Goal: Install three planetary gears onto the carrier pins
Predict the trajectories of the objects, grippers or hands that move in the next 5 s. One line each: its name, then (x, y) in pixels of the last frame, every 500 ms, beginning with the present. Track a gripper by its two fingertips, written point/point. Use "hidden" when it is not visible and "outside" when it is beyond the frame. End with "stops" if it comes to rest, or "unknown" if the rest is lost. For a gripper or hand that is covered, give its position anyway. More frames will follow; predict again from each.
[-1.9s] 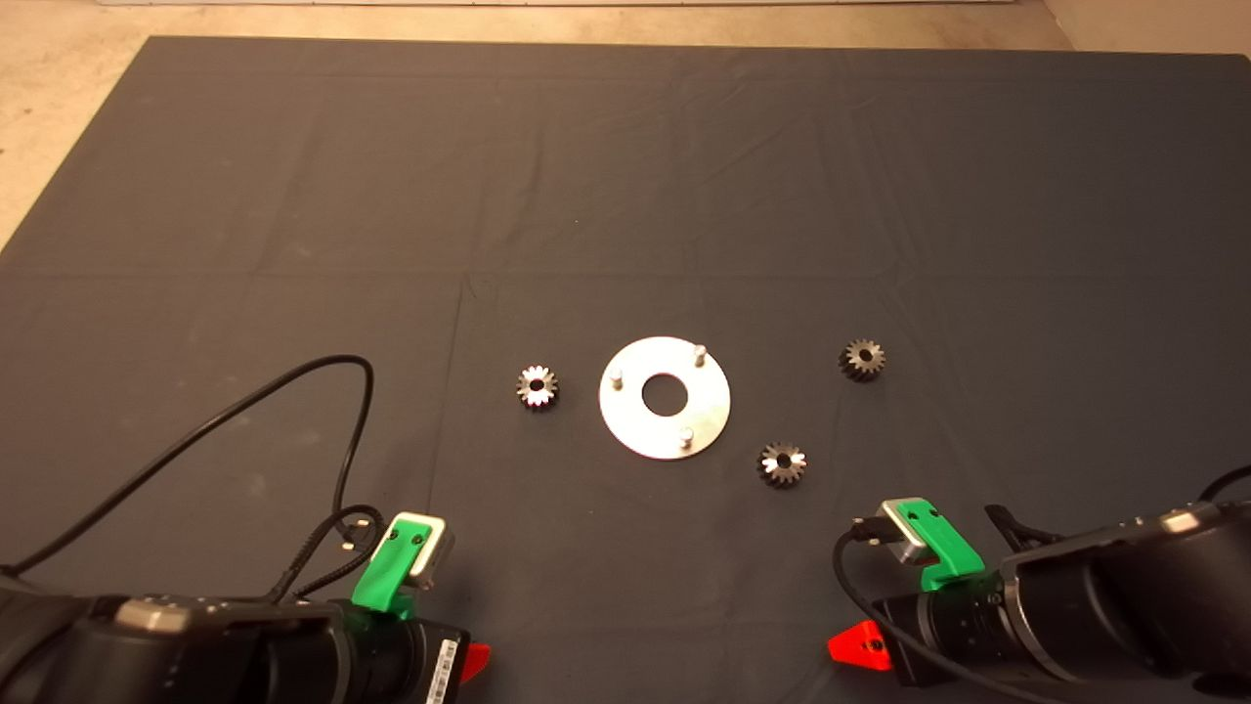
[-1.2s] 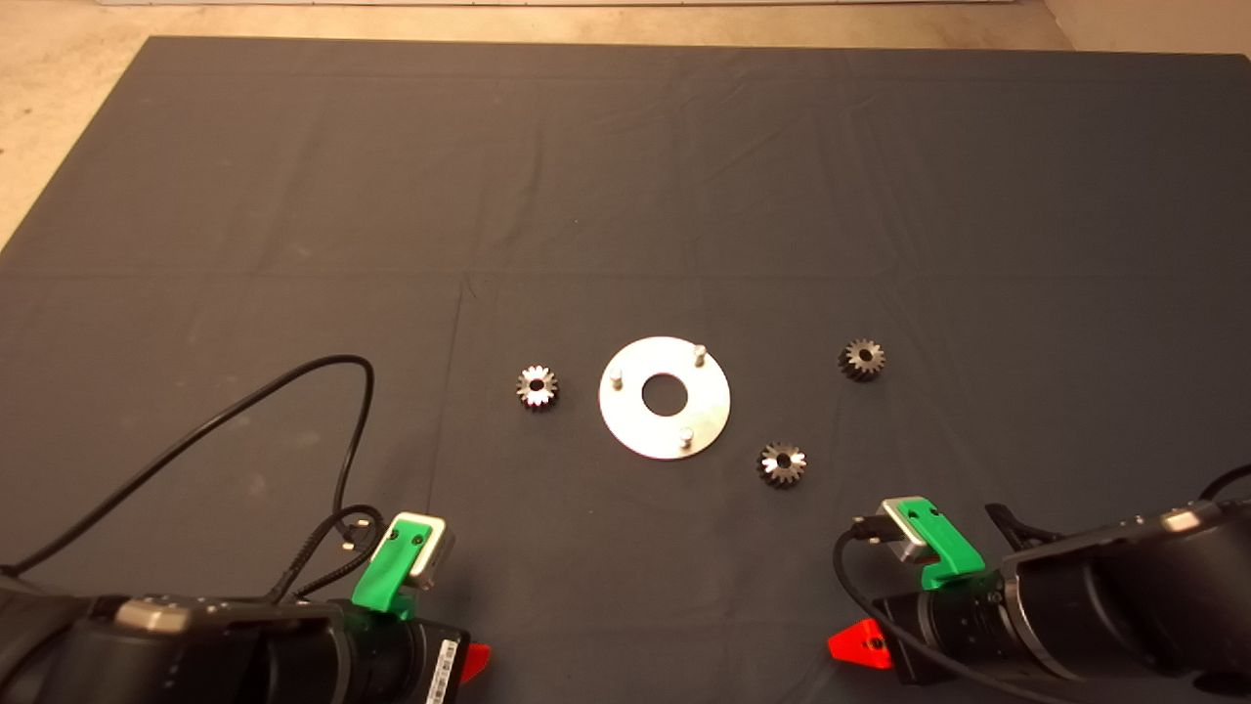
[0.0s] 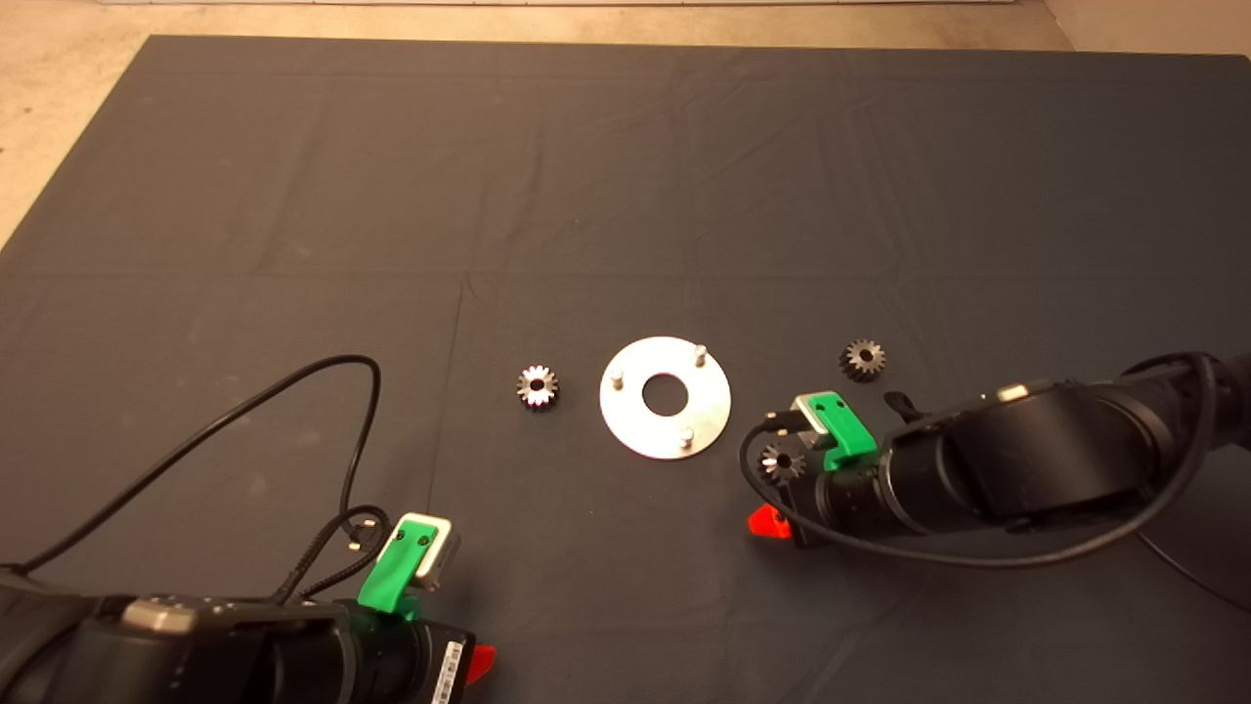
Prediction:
robot's right gripper: (758, 527)/(829, 513) (754, 490)/(824, 476) (755, 483)/(826, 469) (757, 476)/(827, 462) (760, 470)/(828, 458) (758, 478)/(824, 466) (758, 489)/(820, 478) (753, 489)/(808, 479) (756, 486)/(801, 477) (757, 480)/(801, 471) (759, 472)/(796, 464)

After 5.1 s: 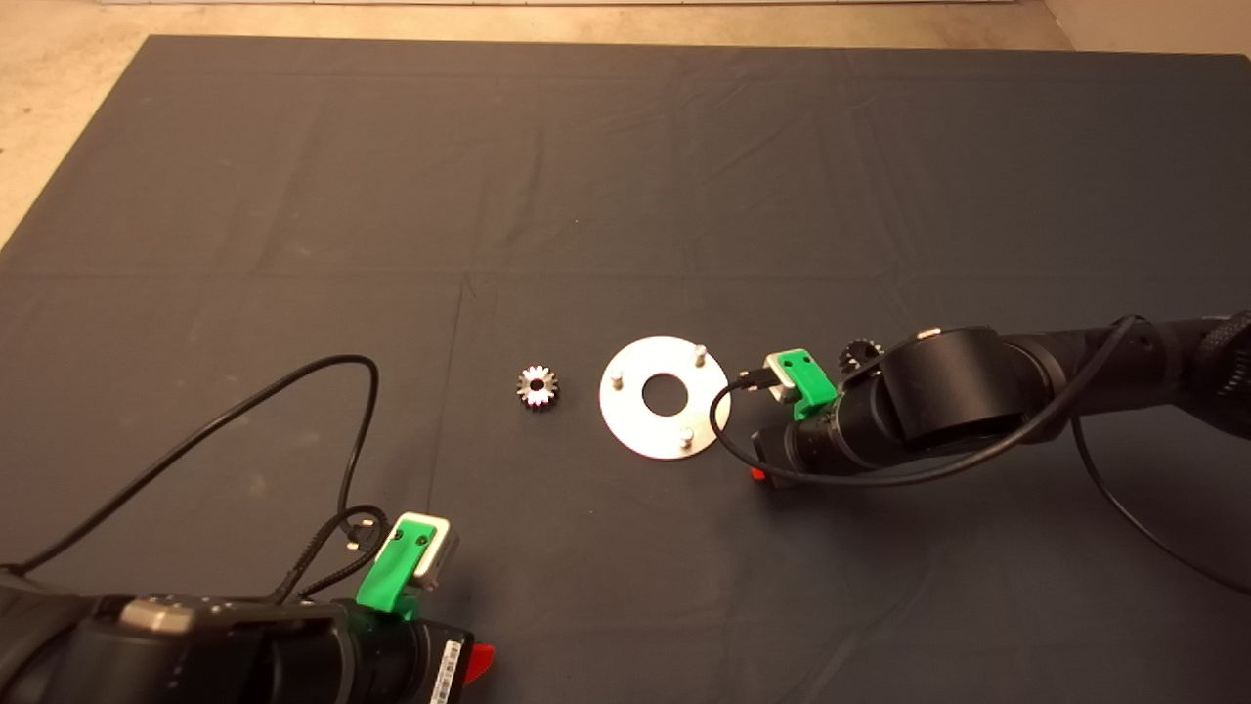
robot's right gripper: (759, 471)/(794, 463) (761, 469)/(793, 462) (762, 457)/(793, 450) (758, 417)/(789, 409) (741, 409)/(773, 401) (700, 422)/(732, 413) (684, 426)/(717, 417) (683, 444)/(716, 434) (683, 458)/(715, 449) (677, 458)/(709, 448) (673, 445)/(706, 436)

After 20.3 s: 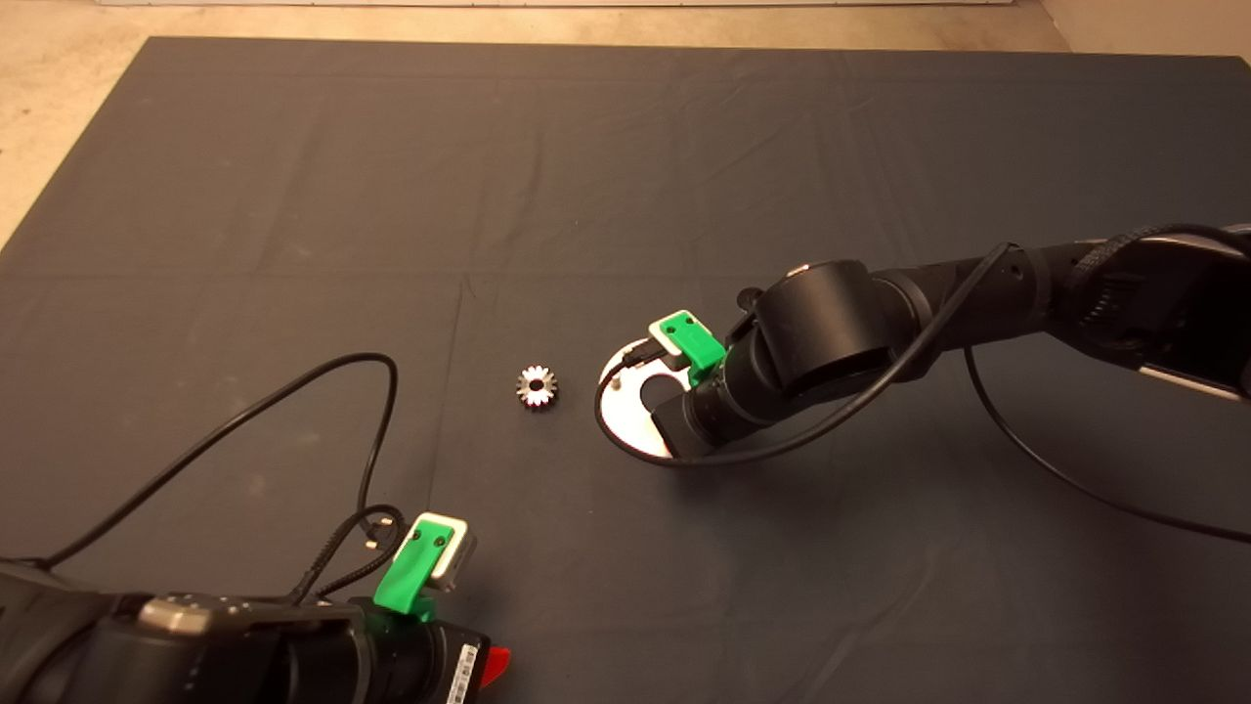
robot's left gripper: (439, 641)/(496, 657) (443, 642)/(500, 658) (444, 642)/(500, 658) (449, 642)/(505, 659) (449, 642)/(505, 659) (449, 642)/(505, 659) (449, 642)/(505, 659) (450, 642)/(506, 659) (462, 624)/(518, 643) (471, 612)/(525, 635) (486, 607)/(539, 636)
robot's right gripper: (673, 441)/(701, 426) (672, 440)/(701, 424) (671, 440)/(701, 423) (664, 453)/(701, 433) (658, 455)/(707, 430) (654, 456)/(711, 426) (656, 432)/(715, 401) (703, 405)/(764, 379) (764, 409)/(828, 388) (826, 418)/(893, 405) (856, 413)/(925, 401)

